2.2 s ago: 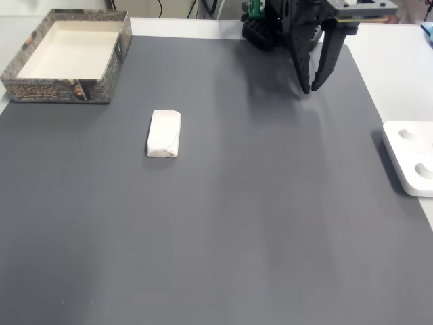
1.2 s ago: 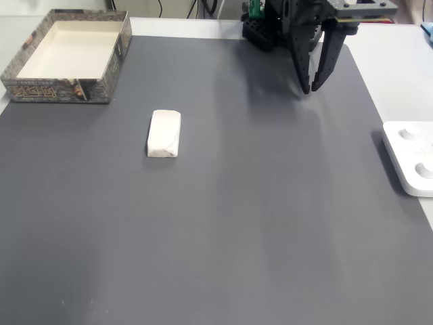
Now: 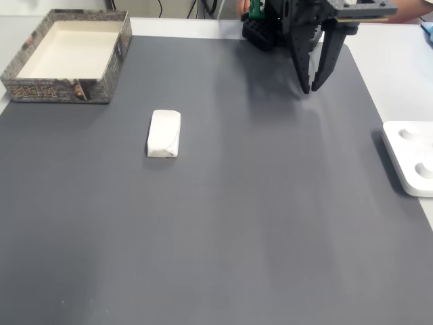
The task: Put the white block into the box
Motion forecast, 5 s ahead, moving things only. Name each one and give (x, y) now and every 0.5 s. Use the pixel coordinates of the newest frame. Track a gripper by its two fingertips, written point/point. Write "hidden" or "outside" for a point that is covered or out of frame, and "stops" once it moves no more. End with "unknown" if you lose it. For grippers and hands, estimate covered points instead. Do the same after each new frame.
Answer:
black robot gripper: (306, 93)/(314, 91) (302, 88)/(309, 86) (271, 62)/(279, 60) (220, 76)/(229, 74) (176, 104)/(184, 103) (162, 109)/(169, 108) (155, 107)/(178, 109) (144, 109)/(193, 113) (135, 122)/(193, 123) (134, 129)/(191, 131) (134, 134)/(189, 137)

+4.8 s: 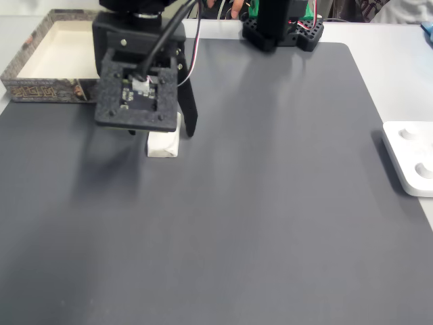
white block: (164, 133) (164, 133) (164, 133) (162, 134) (156, 133) (144, 87) (132, 41) (113, 26) (90, 32) (67, 37) (60, 51)
black robot gripper: (133, 134)/(190, 136) (134, 134)/(186, 139) (135, 134)/(183, 141) (138, 137)/(181, 143) (140, 136)/(172, 141) (129, 87)/(161, 95) (117, 38)/(150, 48) (99, 22)/(131, 33) (76, 29)/(106, 38) (53, 35)/(82, 43) (46, 50)/(75, 56)

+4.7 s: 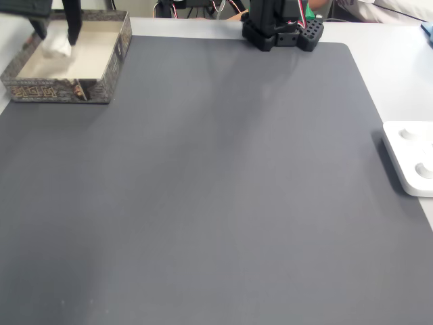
white block: (58, 39) (62, 59) (64, 66) stops
black robot gripper: (43, 38)/(72, 45) (49, 58)/(77, 64) outside outside outside outside (311, 70)/(319, 68) (307, 76)/(316, 73) (306, 84)/(315, 82) (306, 93)/(315, 91) (297, 93)/(306, 91)

